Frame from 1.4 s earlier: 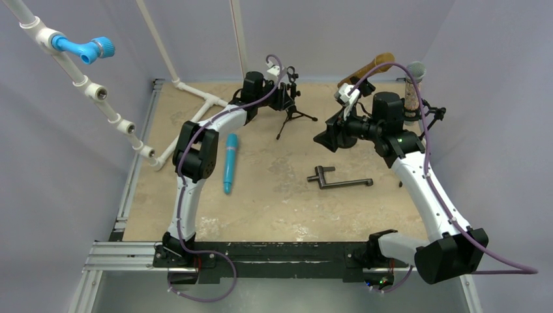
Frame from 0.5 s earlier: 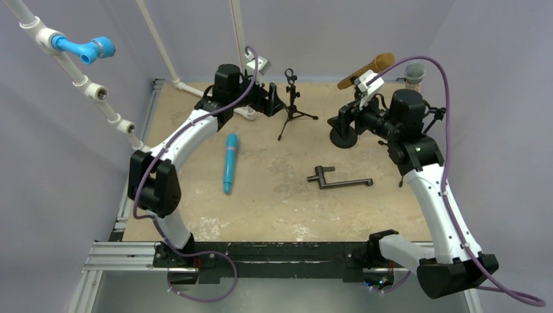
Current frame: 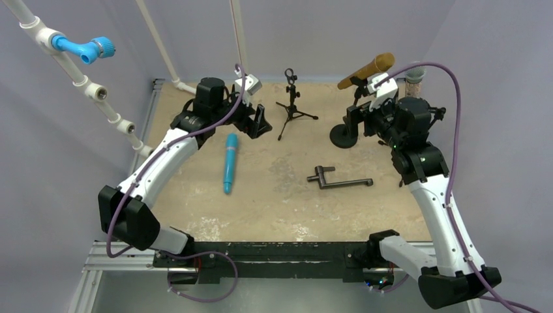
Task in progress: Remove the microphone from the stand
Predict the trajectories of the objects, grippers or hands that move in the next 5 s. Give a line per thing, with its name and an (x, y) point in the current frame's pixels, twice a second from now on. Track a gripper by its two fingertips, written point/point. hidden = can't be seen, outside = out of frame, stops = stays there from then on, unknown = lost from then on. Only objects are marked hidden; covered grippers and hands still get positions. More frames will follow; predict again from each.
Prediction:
gold microphone: (367, 70) (367, 70) (367, 70) (367, 70) (368, 70) (366, 70) (359, 71) (344, 78) (313, 98) (281, 118) (285, 124)
black round-base microphone stand: (351, 115) (351, 115) (351, 115) (351, 115) (349, 114) (346, 115) (341, 118) (331, 126) (307, 145) (283, 164) (282, 164)
robot's left gripper: (256, 112)/(271, 127) (254, 121)/(269, 137) (254, 120)/(268, 136) (254, 121)/(269, 137) (255, 123)/(270, 138) (255, 123)/(270, 138) (255, 123)/(270, 138) (255, 115)/(270, 130) (249, 104)/(262, 127) (247, 120)/(257, 146) (254, 118)/(263, 143)
robot's right gripper: (345, 116)/(371, 104) (343, 136)/(366, 127) (340, 125)/(360, 121) (343, 114)/(359, 113) (346, 106)/(356, 106) (346, 106)/(348, 106) (341, 109)/(343, 109) (327, 113)/(330, 112) (295, 129)/(297, 127) (276, 157)/(277, 155) (277, 158)/(278, 155)

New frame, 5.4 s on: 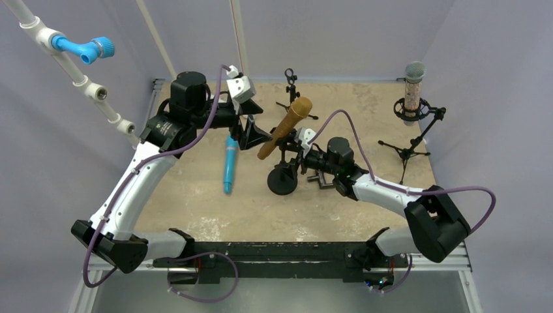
robot's left gripper: (264, 111)/(273, 137) (275, 109)/(285, 135) (281, 107)/(292, 129) (287, 113)/(296, 135) (290, 117)/(297, 134) (293, 124)/(297, 137) (292, 124)/(296, 138) (293, 124)/(297, 138) stops
robot's right gripper: (275, 166)/(282, 148) (283, 167)/(292, 147) (293, 165)/(301, 144) (296, 158)/(302, 136) (294, 153)/(297, 129) (295, 151)/(295, 126) (293, 148)/(292, 127) (293, 142)/(292, 135) (294, 143)/(293, 140) (294, 150)/(294, 129) (292, 147)/(290, 126)

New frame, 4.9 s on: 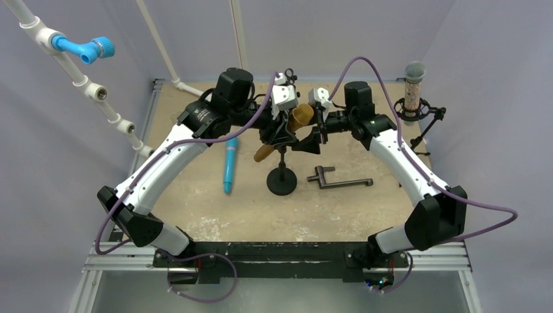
gold microphone: (284, 131) (284, 131) (284, 131) (285, 130) (285, 130) (276, 128) (277, 134) (279, 136) (279, 137) (278, 137) (270, 133)
robot's left gripper: (295, 128)/(297, 138) (295, 127)/(297, 137) (295, 127)/(297, 137) (296, 127)/(298, 136) (295, 125)/(297, 134) (284, 121)/(286, 130) (288, 130)/(288, 140) (290, 133)/(289, 143) (290, 133)/(289, 143) (288, 135)/(287, 145) (281, 132)/(280, 142)
robot's right gripper: (292, 148)/(291, 127) (292, 146)/(290, 129) (291, 145)/(290, 135) (292, 145)/(292, 136) (293, 145)/(294, 136) (293, 143)/(293, 142) (292, 161)/(291, 136) (286, 161)/(284, 145) (286, 157)/(285, 147) stops

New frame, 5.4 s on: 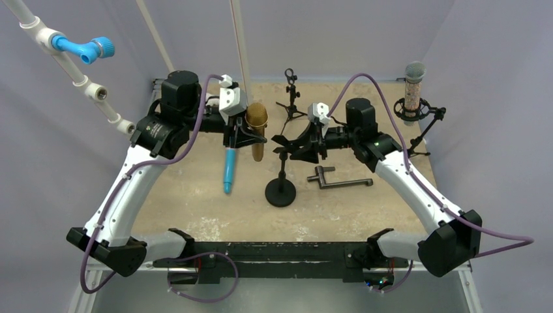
gold microphone: (257, 131) (226, 129) (209, 149) (209, 154) (210, 159) stops
black round-base microphone stand: (282, 174) (283, 173) (283, 173) (283, 173) (284, 173) (284, 173) (284, 173) (284, 173) (284, 170) (282, 164) (282, 160)
robot's left gripper: (267, 126)/(267, 138) (230, 123)/(236, 129) (209, 144)/(217, 145) (209, 151)/(216, 152) (210, 156)/(217, 156) (210, 158)/(217, 158) (209, 160)/(217, 159) (207, 160)/(216, 159) (205, 140)/(219, 141) (250, 143)/(255, 153) (281, 142)/(283, 154)
robot's right gripper: (291, 155)/(291, 145) (292, 154)/(293, 145) (293, 154)/(293, 145) (293, 155)/(294, 145) (294, 156)/(295, 146) (294, 156)/(295, 146) (294, 156)/(295, 146) (294, 156)/(295, 147) (294, 155)/(295, 146) (290, 140)/(293, 133) (288, 134)/(291, 128)

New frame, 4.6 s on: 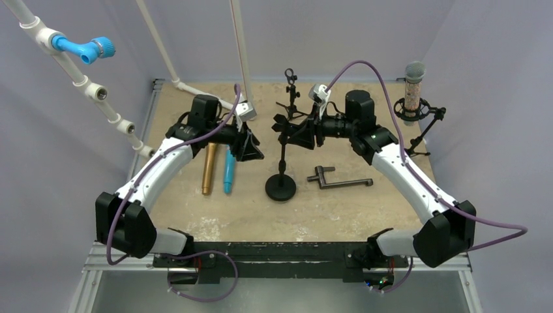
black round-base microphone stand: (282, 162) (282, 159) (283, 159) (279, 151) (278, 131) (281, 127) (282, 124) (285, 122) (286, 117) (287, 109) (288, 113)
robot's left gripper: (260, 144)/(264, 156) (284, 143)/(286, 154) (291, 146)/(291, 147) (286, 134)/(287, 135) (281, 110)/(282, 111) (284, 106)/(284, 106) (282, 104)/(284, 109) (286, 118)/(284, 129) (293, 127)/(293, 130) (289, 113)/(294, 113) (288, 118)/(295, 129)
robot's right gripper: (289, 139)/(292, 132) (288, 134)/(291, 128) (289, 132)/(293, 127) (289, 135)/(301, 117) (288, 152)/(295, 135) (282, 162)/(285, 151) (283, 159)/(283, 156) (285, 162)/(285, 159) (285, 159)/(285, 157) (290, 143)/(292, 140) (290, 151)/(292, 148)

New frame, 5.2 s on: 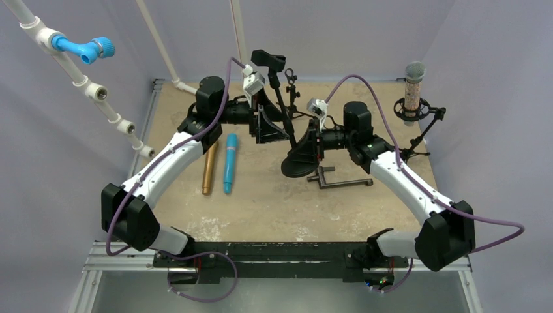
black round-base microphone stand: (286, 118) (286, 122) (289, 119) (289, 120) (289, 120) (290, 121) (290, 121) (291, 120) (288, 125) (289, 128) (291, 133)
robot's left gripper: (288, 119)/(289, 135) (293, 121)/(292, 128) (294, 121)/(295, 124) (282, 119)/(293, 129) (287, 119)/(289, 136) (295, 127)/(295, 133) (294, 124)/(297, 127) (284, 121)/(297, 129) (269, 99)/(278, 112) (278, 88)/(282, 101) (285, 91)/(285, 93)
robot's right gripper: (287, 157)/(288, 154) (287, 161)/(287, 158) (289, 156)/(290, 154) (293, 151)/(295, 148) (290, 160)/(290, 157) (290, 162)/(290, 159) (292, 157)/(294, 154) (293, 156)/(295, 153) (291, 162)/(291, 160) stops

